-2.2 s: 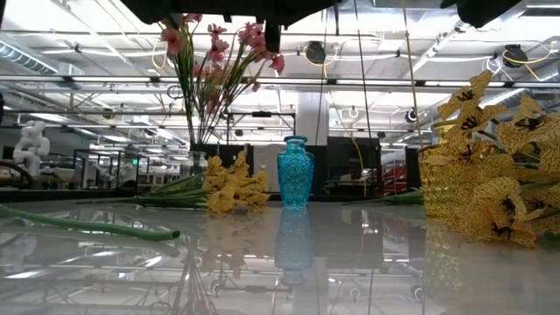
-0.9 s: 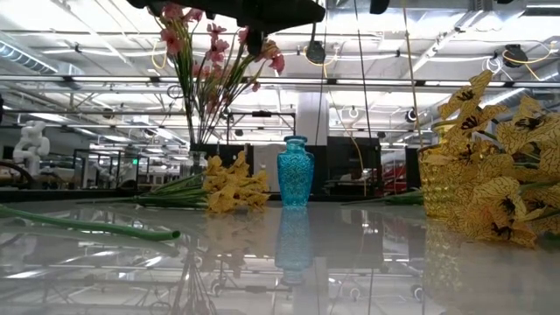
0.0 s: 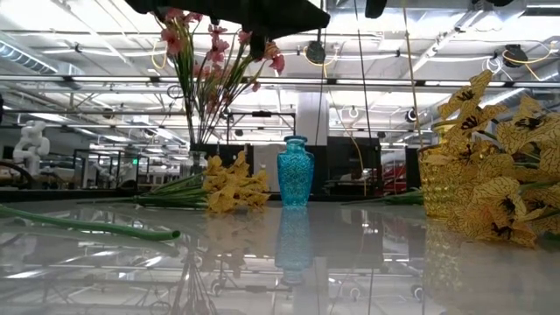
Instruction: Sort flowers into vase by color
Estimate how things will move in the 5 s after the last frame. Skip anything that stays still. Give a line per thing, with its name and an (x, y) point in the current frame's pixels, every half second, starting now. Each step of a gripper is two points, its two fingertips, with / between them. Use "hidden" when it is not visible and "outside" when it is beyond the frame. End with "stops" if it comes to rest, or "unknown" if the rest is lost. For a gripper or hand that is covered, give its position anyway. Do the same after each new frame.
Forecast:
dark pink tulip: (319, 24) (324, 30) (325, 31) (325, 31) (325, 34) (310, 43) (293, 55) (292, 77) (290, 94) (288, 100) (288, 100)
robot's left gripper: (326, 23)/(326, 22) (330, 28)/(331, 28) (330, 28)/(331, 26) (331, 23)/(332, 21) (296, 54)/(302, 40) (256, 14)/outside (252, 10)/outside (252, 11)/outside (251, 12)/outside (243, 9)/outside (80, 87)/(25, 57)
robot's right gripper: outside outside outside outside outside (301, 22)/(301, 22) (292, 47)/(292, 47) (292, 59)/(293, 60) (294, 58)/(299, 66) (337, 33)/(340, 46) (358, 32)/(355, 47)

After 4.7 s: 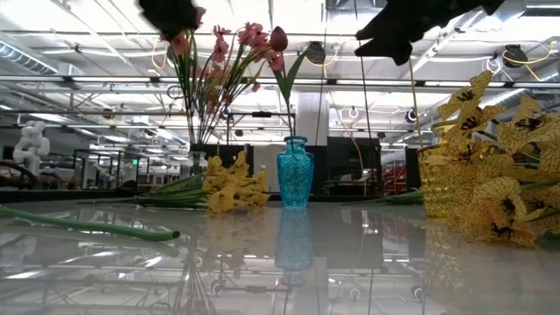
dark pink tulip: (80, 225) (80, 225) (76, 169) (72, 112) (68, 56) (149, 17) (167, 20) (169, 22) (172, 23) (182, 26) (211, 33)
robot's left gripper: (199, 27)/outside (47, 136)/outside (3, 212)/outside outside (100, 52)/(98, 51) outside (225, 9)/(225, 8) (213, 17)/(213, 16) (214, 17)/(214, 16) (217, 20)/(216, 18) outside
robot's right gripper: (355, 38)/(354, 53) (358, 31)/(355, 46) (358, 31)/(355, 46) (355, 24)/(352, 39) (351, 8)/(348, 26) outside outside outside (283, 15)/(284, 11) (285, 18)/(285, 18) (305, 26)/(305, 26)

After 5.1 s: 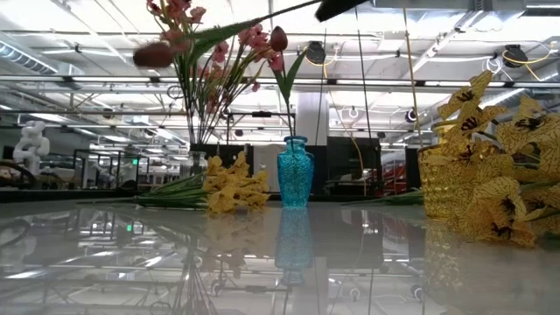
dark pink tulip: (217, 35) hidden hidden hidden hidden hidden (293, 27) (289, 37) (285, 48) (299, 50) (314, 53)
robot's right gripper: (318, 20)/(318, 20) outside outside outside outside outside outside outside outside outside outside

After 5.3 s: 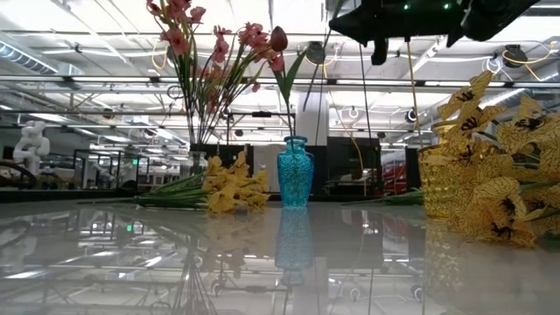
dark pink tulip: (322, 54) (316, 66) (312, 82) (311, 91) (312, 98) (312, 105) stops
dark pink tulip: hidden hidden hidden hidden hidden hidden hidden hidden hidden (479, 196) (451, 144)
yellow flower bunch: (506, 170) (506, 170) (506, 170) (506, 170) (506, 170) (506, 170) (506, 170) (506, 170) (495, 168) (470, 165) (439, 122)
robot's right gripper: (330, 25)/(330, 25) (317, 55)/(317, 55) (312, 71)/(312, 71) (306, 86)/(308, 90) (332, 68)/(341, 82) (389, 16)/(383, 44) (518, 18)/(481, 55) outside outside outside (527, 140)/(527, 140)

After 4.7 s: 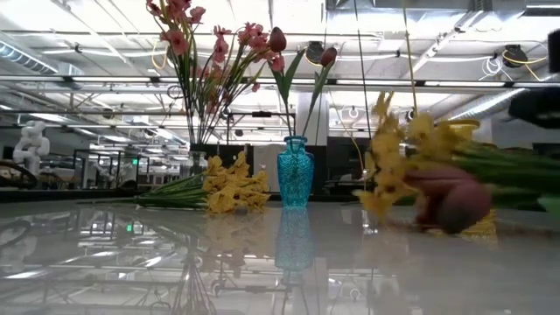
dark pink tulip: (479, 196) (431, 110) (403, 50) (402, 32) (388, 33) hidden hidden hidden hidden (292, 4) hidden
yellow flower bunch: (459, 164) (425, 94) (396, 59) (373, 81) (291, 182) (289, 184) stops
robot's right gripper: outside (487, 96)/(486, 96) (415, 63)/(415, 63) (379, 25)/(379, 25) outside outside outside outside outside outside outside

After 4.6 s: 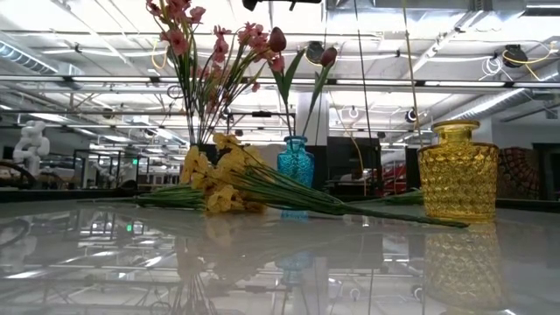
dark pink tulip: (292, 4) hidden hidden hidden (299, 11) (310, 51) (305, 63) (300, 75) (295, 88) stops
robot's left gripper: outside outside outside outside (277, 26)/(283, 14) (251, 25)/(254, 9) (249, 21)/(251, 2) (249, 20)/(251, 0) (248, 21)/(250, 1) (248, 21)/(250, 1) (252, 39)/(253, 25)
robot's right gripper: outside outside outside outside outside (314, 10)/(314, 10) (299, 51)/(299, 51) (291, 74)/(292, 75) (299, 93)/(303, 95) (340, 82)/(343, 88) (393, 138)/(395, 135)

